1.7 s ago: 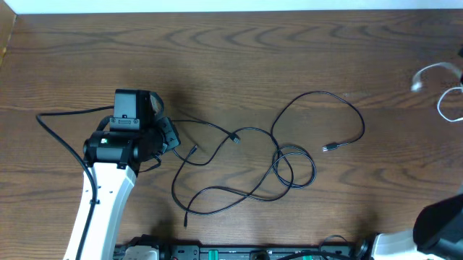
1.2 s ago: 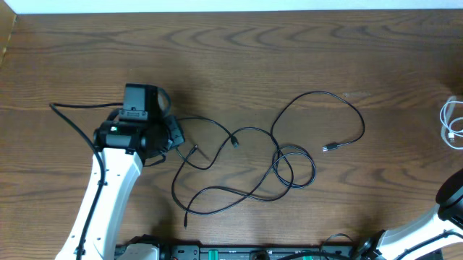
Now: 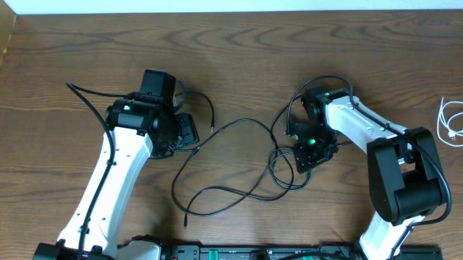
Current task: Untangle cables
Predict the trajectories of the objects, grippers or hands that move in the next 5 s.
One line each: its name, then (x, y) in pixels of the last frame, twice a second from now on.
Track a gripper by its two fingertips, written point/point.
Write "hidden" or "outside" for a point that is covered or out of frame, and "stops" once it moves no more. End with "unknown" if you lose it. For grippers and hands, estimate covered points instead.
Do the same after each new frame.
long black cable: (237, 155) (250, 102) (253, 114) (253, 129) (253, 133) (253, 133) (253, 133) (251, 131) (251, 130) (257, 120) (254, 132)
short black cable: (285, 151) (278, 102) (278, 121) (278, 128) (278, 129) (278, 129) (278, 129) (278, 129) (278, 129) (287, 127) (287, 140)
robot's left gripper: (172, 145)/(194, 136) (185, 140)/(207, 134) (234, 98)/(253, 96) (235, 118)/(253, 119) (199, 132)/(223, 132) stops
robot's right gripper: (301, 171)/(307, 168) (299, 63)/(299, 63) (283, 87)/(284, 87) (296, 95)/(310, 89) (298, 139)/(311, 138) (294, 139)/(301, 140) (292, 132)/(299, 133) (293, 124)/(294, 124) (292, 124)/(297, 125) (295, 128)/(295, 128) (295, 102)/(295, 102)

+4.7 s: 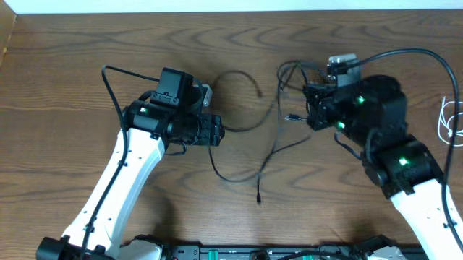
long black cable: (260, 113) (252, 138) (251, 139) (249, 136) (225, 136) (200, 137) (190, 139) (224, 145) (221, 142) (250, 110) (258, 121)
short black cable: (293, 126) (285, 145) (281, 149) (269, 149) (241, 149) (212, 148) (198, 151) (235, 160) (272, 143) (387, 119) (323, 127)
robot's left gripper: (199, 133)/(223, 134) (200, 130)/(224, 131) (200, 130)/(224, 131) (219, 117)/(243, 119) (241, 128)/(263, 131) (203, 128)/(204, 127) (201, 98)/(202, 98) (232, 110)/(233, 110) (190, 121)/(191, 121) (145, 112)/(147, 111) (149, 123)/(150, 123)
robot's right gripper: (304, 87)/(304, 87) (278, 111)/(278, 111) (289, 129)/(289, 129) (277, 107)/(277, 107) (295, 73)/(295, 73) outside (354, 80)/(363, 80) (251, 142)/(256, 123) (325, 87)/(325, 87) (460, 73)/(460, 73) (372, 105)/(391, 110)

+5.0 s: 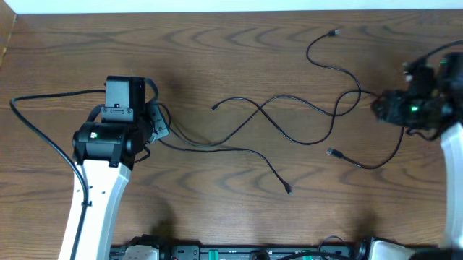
white cable: hidden (453, 123) (453, 123) (453, 126) (453, 130) (452, 131) (448, 130) (447, 130) (449, 130) (446, 130) (443, 130)
short black cable: (323, 127) (323, 127) (322, 127) (358, 114) (417, 91) (431, 85) (416, 114) (405, 129) (418, 132) (424, 124) (415, 104)
robot's left gripper: (149, 123)/(150, 123) (154, 136)/(155, 136) stops
robot's right gripper: (372, 105)/(391, 110) (337, 97)/(353, 101) (331, 100)/(344, 107) (382, 39)/(382, 39) outside outside outside (376, 99)/(404, 103) (379, 136)/(400, 140) (432, 104)/(432, 105) (458, 93)/outside

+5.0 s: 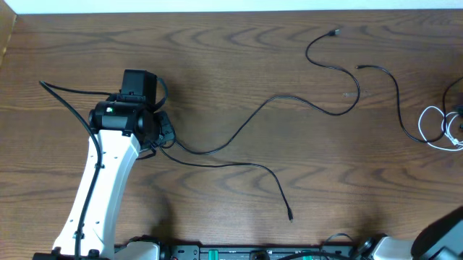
long black cable: (259, 127) (259, 127) (259, 127) (259, 127) (259, 127) (259, 127) (259, 127) (259, 127) (262, 124) (270, 104) (272, 92)
short black cable: (415, 104) (415, 104) (415, 104) (416, 103) (418, 100) (418, 100) (418, 100) hidden (436, 119) hidden (436, 121)
robot's left gripper: (155, 138)/(157, 137) (155, 138)/(157, 137) (155, 138)/(157, 137) (155, 138)/(157, 137) (155, 138)/(157, 137) (155, 138)/(157, 137) (155, 138)/(157, 137) (155, 138)/(157, 138) (155, 138)/(157, 138) (250, 73)/(271, 73) (166, 143)/(193, 139)
robot's right gripper: (458, 93)/outside (397, 118)/(411, 123) (400, 123)/(412, 128) (399, 120)/(407, 123) outside (407, 86)/(419, 91) (387, 101)/(410, 107) (408, 102)/(408, 102) outside (359, 73)/(376, 80) (276, 93)/(296, 87)

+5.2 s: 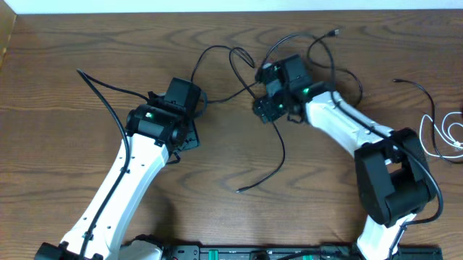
long black cable: (271, 92) (276, 86) (284, 78) (285, 80) (299, 83) (346, 103) (400, 128) (443, 148) hidden hidden (445, 147)
robot's left gripper: (158, 144)/(185, 137) (158, 144)/(185, 137) (158, 144)/(185, 137) (158, 144)/(185, 137) (158, 144)/(185, 137) (158, 144)/(185, 137) (158, 144)/(185, 137) (171, 137)/(205, 134) (154, 167)/(190, 161) (139, 177)/(174, 174) (139, 178)/(175, 174)
robot's right gripper: (256, 108)/(275, 97) (260, 108)/(260, 108) (316, 76)/(320, 75) (295, 93)/(311, 87) (308, 103)/(308, 103) outside outside (357, 106)/(391, 114) (351, 138)/(390, 138) (352, 169)/(394, 169) (356, 141)/(405, 133)

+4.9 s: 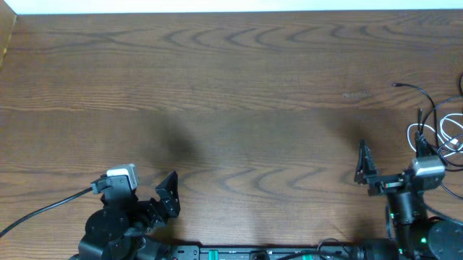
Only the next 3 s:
robot's left gripper: (139, 177)/(175, 174) (139, 177)/(175, 174) (139, 178)/(175, 174) (139, 179)/(174, 175) (130, 148)/(166, 147) (137, 147)/(172, 147) (137, 147)/(172, 146)
robot's right gripper: (362, 140)/(412, 133) (338, 147)/(378, 141) stops

